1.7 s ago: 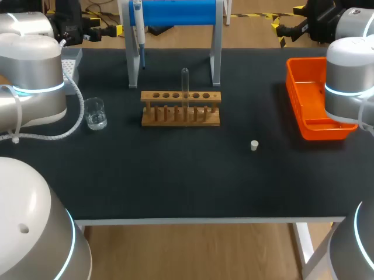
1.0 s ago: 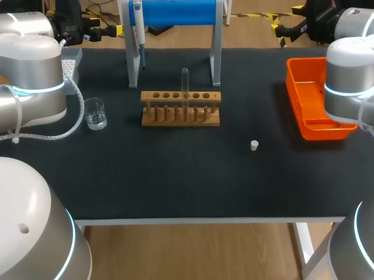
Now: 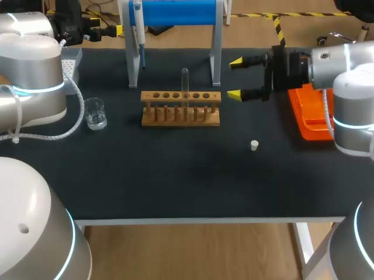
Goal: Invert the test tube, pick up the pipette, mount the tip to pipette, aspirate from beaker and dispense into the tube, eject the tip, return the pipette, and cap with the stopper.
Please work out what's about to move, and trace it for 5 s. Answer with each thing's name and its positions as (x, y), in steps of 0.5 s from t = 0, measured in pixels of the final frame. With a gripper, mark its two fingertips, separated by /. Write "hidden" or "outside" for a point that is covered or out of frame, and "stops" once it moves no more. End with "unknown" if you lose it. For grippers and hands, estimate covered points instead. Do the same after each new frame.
robot's left gripper: (101, 21)/(120, 27) (101, 21)/(120, 27) (134, 48)/(152, 60) (155, 80)/(175, 96) (156, 83)/(177, 99) stops
robot's right gripper: (226, 93)/(228, 68) (225, 94)/(227, 69) (225, 94)/(227, 69) (225, 94)/(227, 69) (225, 94)/(227, 69) (203, 84)/(204, 61) (189, 84)/(187, 63) (181, 87)/(179, 67) (177, 87)/(177, 70) (176, 82)/(176, 74) (175, 80)/(175, 76)

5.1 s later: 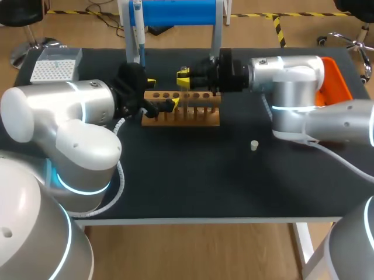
clear glass test tube: (185, 93) (185, 92) (186, 89) (187, 85) (188, 81) (189, 76) (199, 71) (203, 75) (207, 77) (207, 79) (211, 79)
robot's right gripper: (175, 81)/(175, 77) (175, 79)/(175, 75) (176, 76)/(176, 72) (177, 72)/(177, 68) (178, 67)/(178, 62) (180, 61)/(180, 57) (190, 54)/(190, 50) (192, 57)/(192, 53) (195, 55)/(196, 54) (195, 53)/(196, 56) (200, 56)/(200, 61)

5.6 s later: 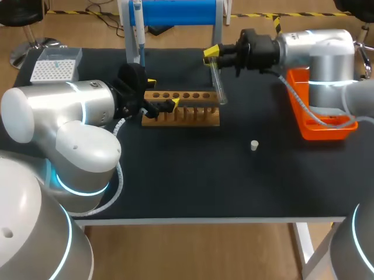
robot's left gripper: (156, 83)/(177, 99) (156, 83)/(177, 99) (163, 69)/(184, 89) (170, 63)/(184, 92) (178, 54)/(186, 88) (186, 60)/(189, 92) (192, 70)/(193, 97) (199, 74)/(195, 99) (213, 80)/(209, 104) (224, 76)/(219, 100) (224, 73)/(220, 98)

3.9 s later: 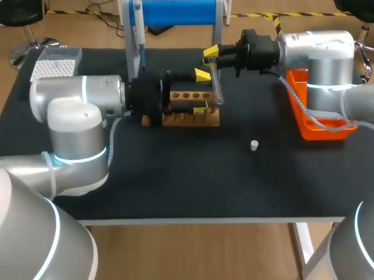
robot's left gripper: (210, 80)/(207, 104) (222, 76)/(218, 100) (225, 74)/(220, 99) (224, 77)/(221, 95) (225, 80)/(223, 93) (225, 85)/(224, 91) stops
robot's right gripper: (202, 55)/(201, 60) (202, 55)/(201, 60) (202, 55)/(201, 60) (202, 55)/(201, 60) (202, 55)/(201, 60) (202, 54)/(201, 60) (202, 49)/(201, 65) (217, 50)/(215, 66) (234, 62)/(236, 67) (233, 68)/(239, 71) (237, 102)/(246, 92)

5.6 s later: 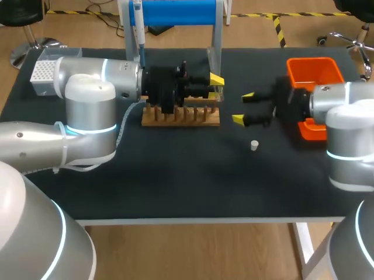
clear glass test tube: (216, 75) (216, 75) (213, 73) (211, 71) (208, 69) (204, 65) (199, 62) (198, 61) (199, 62) (197, 62) (193, 62)
robot's left gripper: (224, 85)/(223, 91) (224, 85)/(223, 91) (224, 85)/(223, 91) (224, 85)/(223, 91) (216, 76)/(216, 83) (204, 60)/(204, 68) (203, 57)/(202, 64) (204, 56)/(204, 63) (208, 40)/(208, 46) (206, 42)/(206, 47) (197, 36)/(197, 41)
robot's right gripper: (232, 118)/(240, 101) (227, 119)/(234, 101) (216, 123)/(225, 104) stops

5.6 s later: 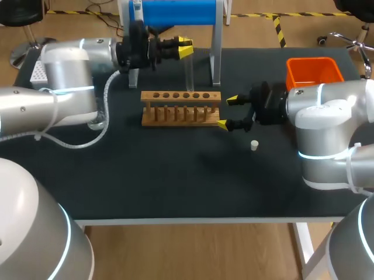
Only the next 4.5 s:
clear glass test tube: (188, 62) (188, 66) (187, 69) (186, 71) (185, 70) (184, 70) (185, 72) (184, 72) (185, 73) (187, 74)
robot's left gripper: (193, 42)/(193, 47) (192, 46)/(192, 50) (191, 48)/(191, 53) (190, 51)/(191, 55) (189, 50)/(189, 54) (188, 50)/(188, 54) (190, 54)/(191, 58) (189, 56)/(190, 60) (190, 56)/(191, 60) (192, 58)/(193, 62)

